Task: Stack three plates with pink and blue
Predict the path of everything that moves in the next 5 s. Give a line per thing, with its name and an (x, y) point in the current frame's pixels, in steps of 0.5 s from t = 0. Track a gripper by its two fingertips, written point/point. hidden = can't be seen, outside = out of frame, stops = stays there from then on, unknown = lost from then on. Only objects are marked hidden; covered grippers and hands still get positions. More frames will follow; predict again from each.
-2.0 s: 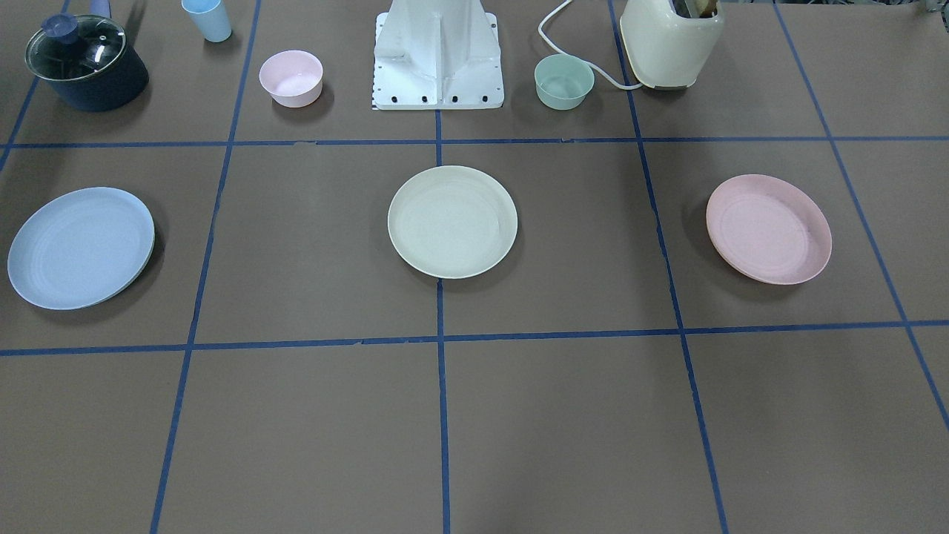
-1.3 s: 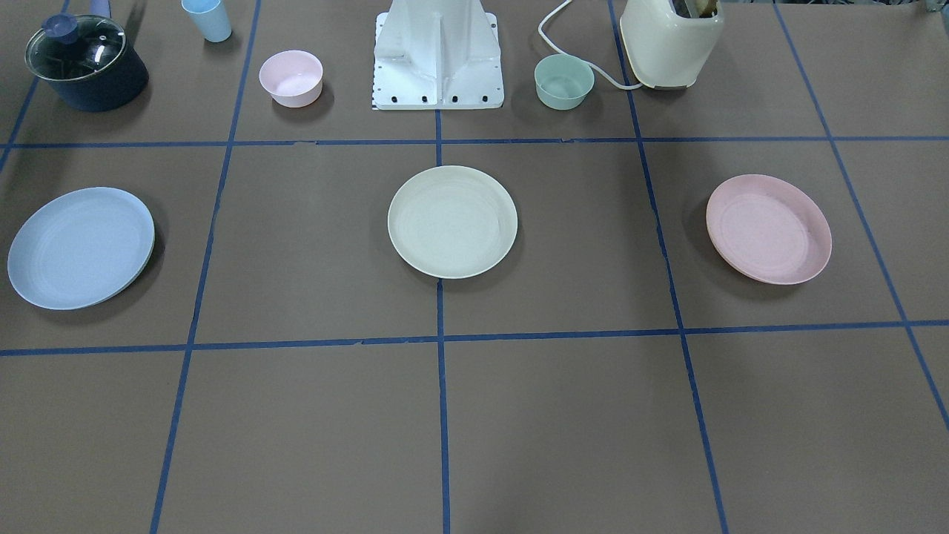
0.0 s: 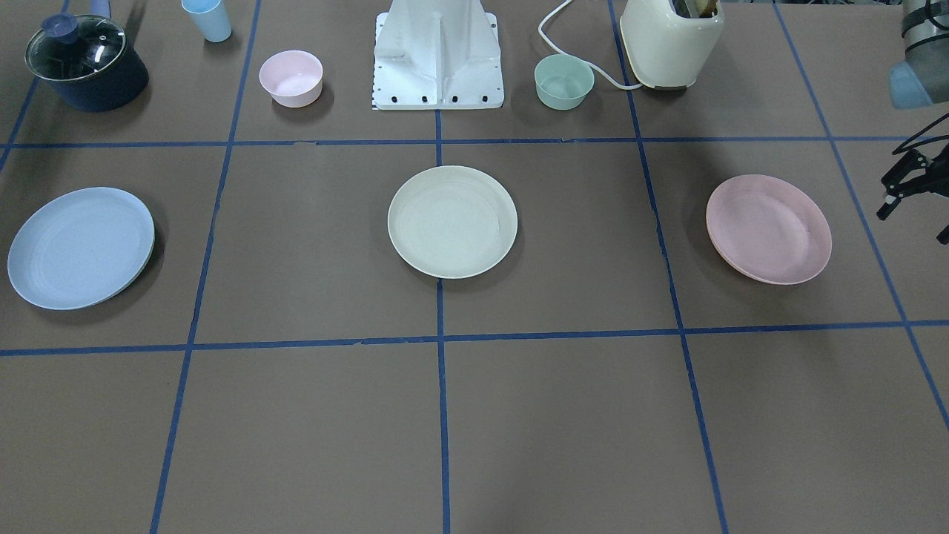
pink plate: (768, 228) (765, 228) (763, 227) (739, 215) (689, 202) (601, 197) (522, 203) (443, 209) (445, 214) (453, 219) (452, 221)
robot's left gripper: (923, 243)/(869, 222) (859, 251)/(814, 238) (833, 250)/(810, 243) (805, 241)/(802, 240) (766, 226)/(763, 225) (650, 224)/(648, 223) (515, 231)/(513, 230) (500, 231)/(498, 230) (512, 236)/(510, 235) (520, 238)/(511, 234) (577, 241)/(537, 218)

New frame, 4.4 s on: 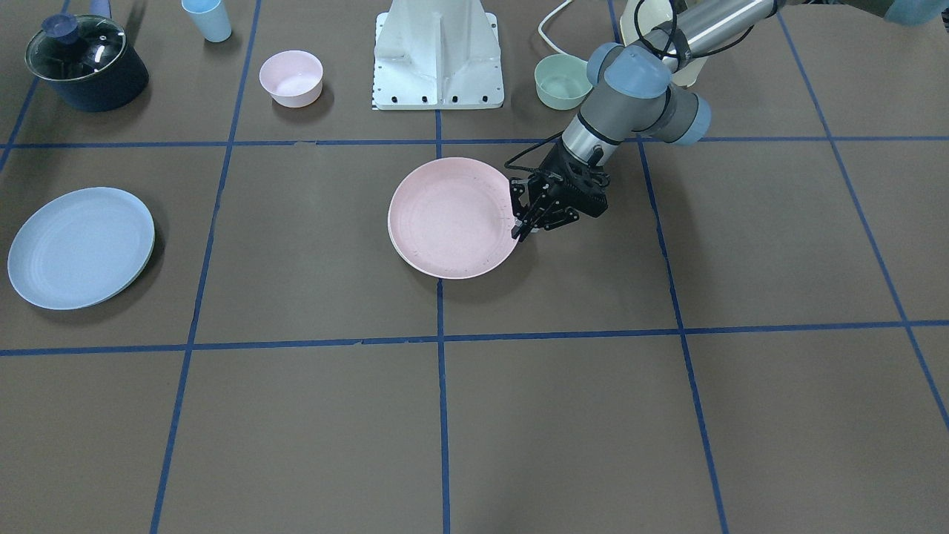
blue plate: (82, 248) (82, 248) (82, 248) (82, 248) (82, 248) (82, 248) (80, 248) (88, 247) (135, 245) (182, 243) (300, 229)
robot's left gripper: (517, 237)/(514, 235) (552, 240)/(518, 222) (699, 247)/(653, 214) (794, 243)/(744, 206) (801, 242)/(751, 205) (802, 243)/(752, 206) (803, 242)/(752, 206) (807, 238)/(756, 201) (880, 234)/(822, 199) outside/(941, 194) outside
robot's right gripper: outside outside outside outside (14, 227)/outside (36, 232)/outside (38, 241)/(4, 247) (34, 248)/(30, 249) (51, 254)/(49, 254) (116, 259)/(113, 260) (232, 239)/(230, 240)

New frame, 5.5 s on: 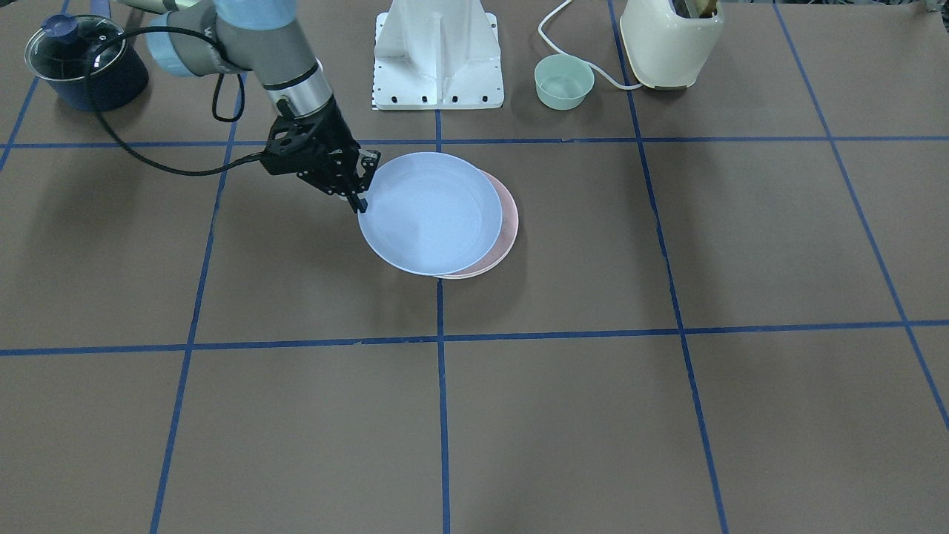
blue plate: (430, 214) (446, 212) (449, 214) stops
robot's right gripper: (360, 212)/(357, 212) (384, 208)/(382, 208) (401, 212)/(378, 213) (368, 239)/(315, 239) (213, 281)/(145, 288) outside outside outside stops

